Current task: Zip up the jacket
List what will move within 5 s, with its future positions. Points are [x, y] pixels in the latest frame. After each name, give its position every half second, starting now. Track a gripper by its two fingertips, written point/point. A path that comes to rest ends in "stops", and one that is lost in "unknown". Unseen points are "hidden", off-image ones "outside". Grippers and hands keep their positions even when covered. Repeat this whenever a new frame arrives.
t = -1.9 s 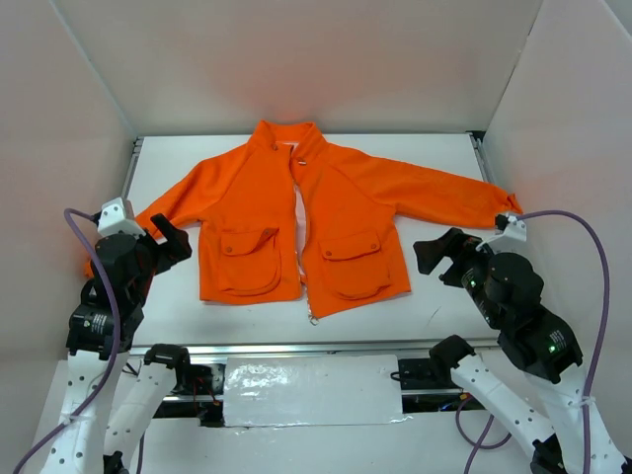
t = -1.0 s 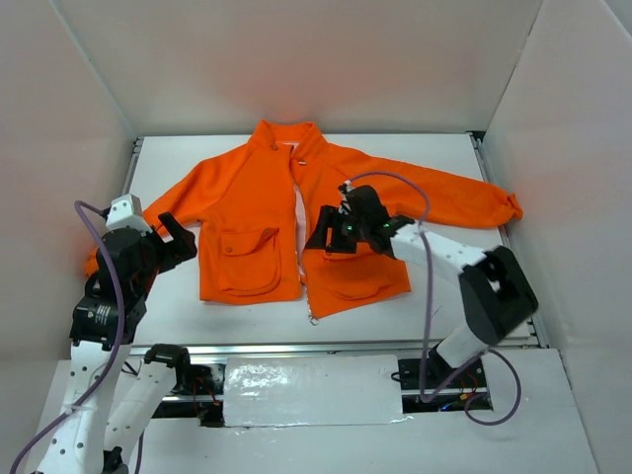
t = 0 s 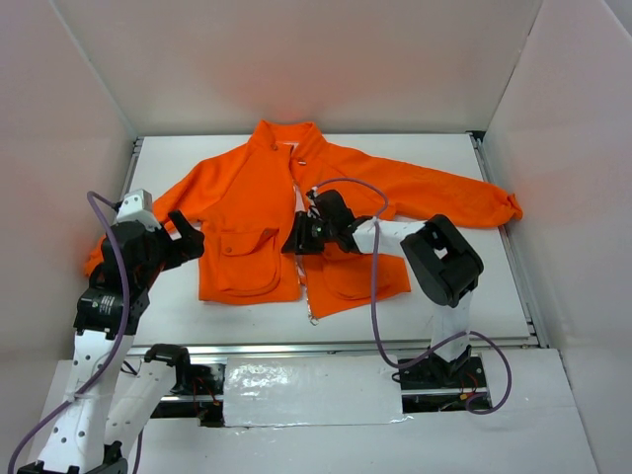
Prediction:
robot's left gripper: [166, 244]/[201, 234] [167, 244]/[201, 233] [204, 249]/[231, 244] [261, 288]/[283, 286] [267, 298]/[287, 293] [276, 304]/[292, 300] [275, 308]/[290, 304] [279, 309]/[287, 306] [284, 306]/[284, 306] [284, 299]/[284, 299] [294, 296]/[294, 296]
robot's right gripper: [283, 251]/[291, 253] [287, 262]/[287, 262] [280, 251]/[280, 251] [278, 254]/[278, 254] [284, 269]/[284, 269] [281, 270]/[281, 270] [282, 272]/[282, 272] [282, 273]/[282, 273] [282, 278]/[290, 282] [297, 283]/[308, 285] [313, 298]/[326, 298]

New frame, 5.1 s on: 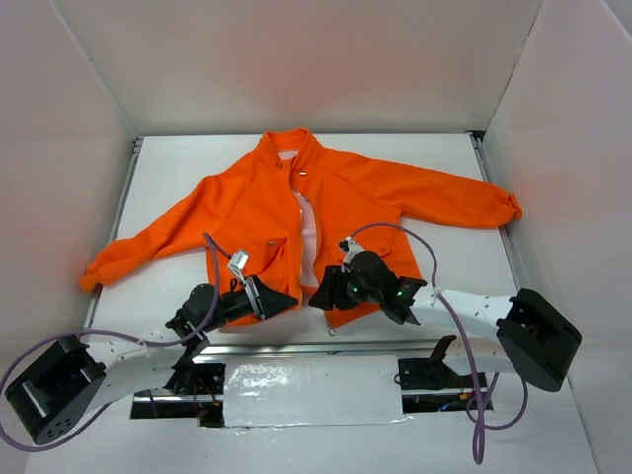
robot's left gripper: [296, 299]/[296, 299] [294, 299]/[294, 299] [292, 304]/[292, 304] [292, 304]/[292, 304] [294, 304]/[294, 304] [294, 304]/[294, 304] [291, 306]/[297, 304] [289, 311]/[295, 309] [291, 313]/[299, 309] [296, 312]/[301, 310] [303, 314]/[304, 313]
robot's right gripper: [310, 302]/[322, 302] [293, 299]/[301, 299] [298, 285]/[308, 287] [317, 307]/[326, 307] [298, 304]/[304, 303] [293, 301]/[296, 301] [295, 300]/[295, 300] [299, 299]/[299, 299] [302, 303]/[302, 303] stops

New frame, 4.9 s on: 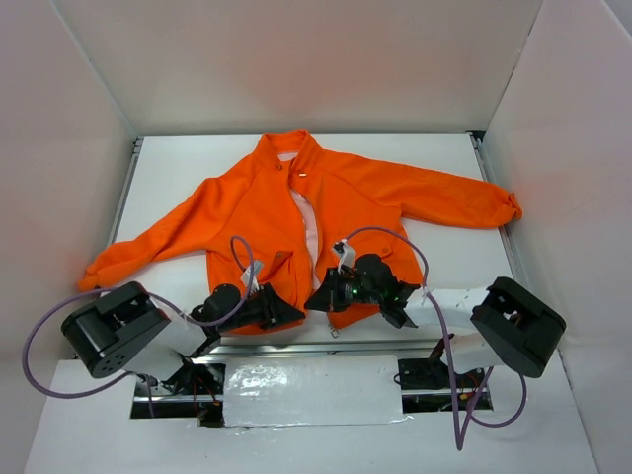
robot's left gripper: [301, 314]/[304, 312] [306, 318]/[306, 318] [300, 300]/[300, 300] [291, 308]/[291, 308] [289, 309]/[289, 309] [289, 309]/[289, 309] [287, 309]/[287, 309] [288, 296]/[288, 296] [293, 286]/[293, 286] [296, 284]/[296, 284] [298, 289]/[298, 289]
robot's right gripper: [305, 304]/[305, 304] [309, 309]/[310, 309] [313, 289]/[330, 287] [335, 309]/[346, 306] [332, 317]/[344, 312] [328, 322]/[340, 317] [328, 319]/[328, 319] [319, 302]/[319, 302] [315, 295]/[315, 295] stops

